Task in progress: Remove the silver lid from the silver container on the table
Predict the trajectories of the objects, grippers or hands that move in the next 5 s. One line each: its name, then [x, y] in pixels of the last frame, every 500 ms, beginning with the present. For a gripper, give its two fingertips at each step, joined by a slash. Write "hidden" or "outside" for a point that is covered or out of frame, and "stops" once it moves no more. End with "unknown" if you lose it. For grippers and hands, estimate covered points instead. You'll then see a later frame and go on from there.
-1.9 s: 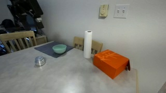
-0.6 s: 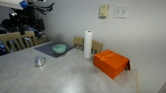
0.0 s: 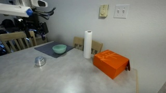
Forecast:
gripper: [44, 39]/[30, 38] [45, 48]/[32, 46] [45, 47]/[32, 45] [41, 51]/[28, 50] [40, 58]/[28, 56] [42, 61]/[31, 60] [44, 59]/[33, 60] [45, 58]/[36, 58] [44, 58]/[37, 58] [43, 57]/[41, 57] [45, 55]/[38, 56]

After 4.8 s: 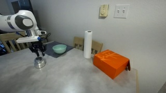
gripper: [44, 56]/[39, 56] [46, 54]/[36, 55] [45, 56]/[35, 56] [42, 57]/[32, 57] [43, 58]/[33, 58] [43, 60]/[32, 59] [43, 59]/[32, 59] [44, 60]/[33, 60] [45, 61]/[34, 61] [44, 61]/[34, 61] [43, 61]/[35, 61]

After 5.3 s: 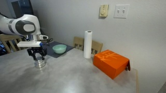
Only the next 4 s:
silver lid: [39, 59] [43, 57] [47, 56] [50, 60] [53, 66] [56, 65] [57, 65] stops
gripper: [43, 60]/[36, 60] [44, 55]/[37, 55] [51, 56]/[44, 56] [55, 62]/[48, 61] [56, 68]/[50, 66] [59, 67]/[53, 66] [60, 67]/[54, 65] [61, 66]/[55, 65] [62, 66]/[54, 64]

